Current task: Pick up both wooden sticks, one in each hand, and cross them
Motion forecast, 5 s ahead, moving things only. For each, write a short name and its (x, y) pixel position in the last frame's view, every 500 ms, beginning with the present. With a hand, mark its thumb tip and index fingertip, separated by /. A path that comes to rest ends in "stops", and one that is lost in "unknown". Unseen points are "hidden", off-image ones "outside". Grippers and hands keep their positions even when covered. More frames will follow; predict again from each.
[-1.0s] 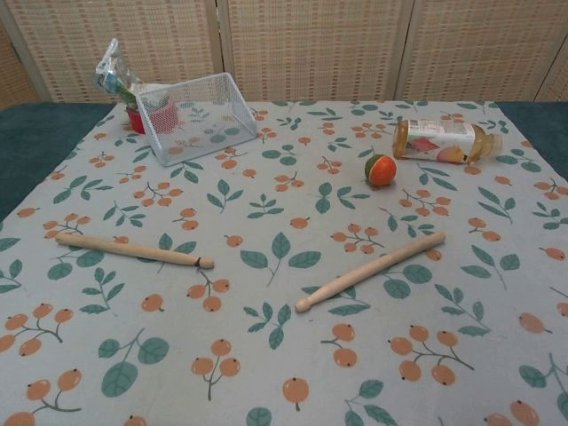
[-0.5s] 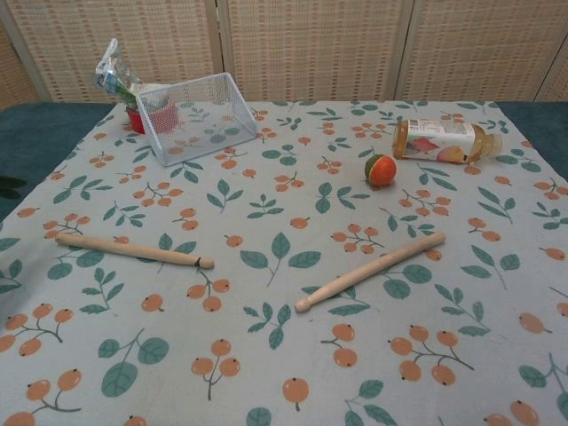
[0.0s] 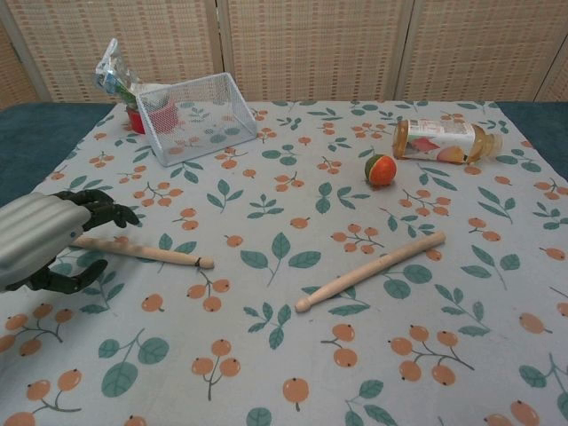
wooden drumstick with black ring: (135, 251) (133, 253) (130, 253) (130, 253) (128, 257) (126, 247) (121, 245) (92, 203) (64, 177) (62, 181) (62, 184)
left robot hand: (105, 263)/(139, 224) (111, 267)/(133, 241) (107, 260)/(122, 245) (102, 257)/(115, 245) (99, 261)/(112, 248) (94, 260)/(103, 245) (84, 261)/(95, 244) (60, 228)/(71, 207) (32, 207)/(44, 184) (31, 210)/(42, 187) (30, 213)/(41, 190)
right robot hand: outside outside outside outside outside outside outside (516, 272)/(447, 187) (438, 272)/(395, 228) (418, 275)/(397, 254) (416, 276)/(408, 263)

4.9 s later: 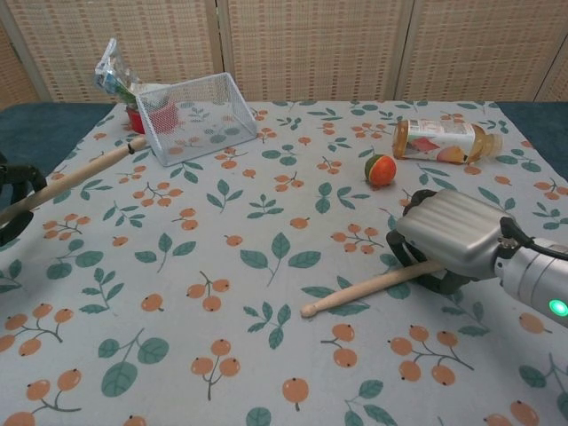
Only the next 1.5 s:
wooden drumstick with black ring: (63, 185) (65, 178) (107, 161) (172, 163)
plain wooden drumstick: (379, 284) (349, 251) (268, 181) (217, 162)
left robot hand: (31, 214)/(42, 191) (35, 209)/(45, 185) (74, 200)/(85, 175) (130, 207)/(143, 181)
right robot hand: (416, 277)/(409, 265) (396, 261)/(389, 244) (312, 213)/(310, 192) (264, 200)/(264, 177)

